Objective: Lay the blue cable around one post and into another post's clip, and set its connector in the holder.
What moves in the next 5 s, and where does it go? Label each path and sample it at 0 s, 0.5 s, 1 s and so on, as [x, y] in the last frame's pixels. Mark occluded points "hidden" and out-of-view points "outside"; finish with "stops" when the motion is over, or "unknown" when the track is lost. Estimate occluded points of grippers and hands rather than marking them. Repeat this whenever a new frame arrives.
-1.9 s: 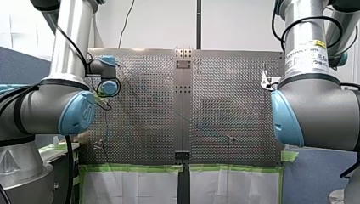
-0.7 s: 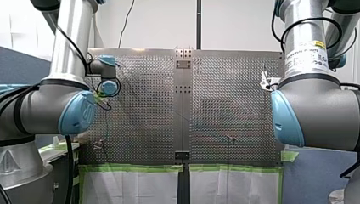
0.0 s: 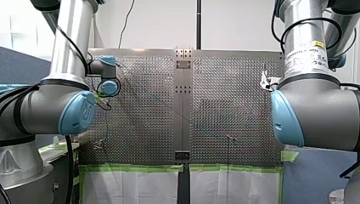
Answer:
robot's left gripper: [110, 80] [110, 79] [110, 79] [110, 80] [110, 80] [108, 82] [108, 73] [109, 79] [107, 79] [100, 66] [94, 46]

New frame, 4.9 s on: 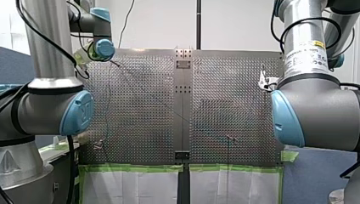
robot's left gripper: [95, 48] [98, 38] [100, 41] [105, 45] [110, 51] [114, 54] [115, 55] [117, 53] [119, 55] [113, 58] [109, 57]

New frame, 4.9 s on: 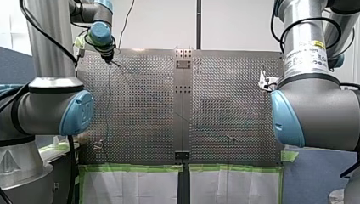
robot's left gripper: [110, 57] [108, 57] [107, 57] [107, 57] [107, 57] [107, 57] [108, 58] [122, 74] [135, 100] [139, 119] [145, 123]

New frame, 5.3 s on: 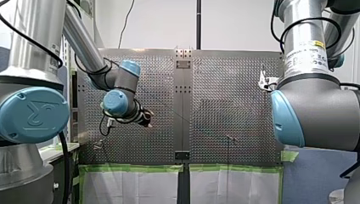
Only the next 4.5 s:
robot's left gripper: [149, 120] [152, 113] [152, 120] [149, 120] [150, 113] [151, 110] stops

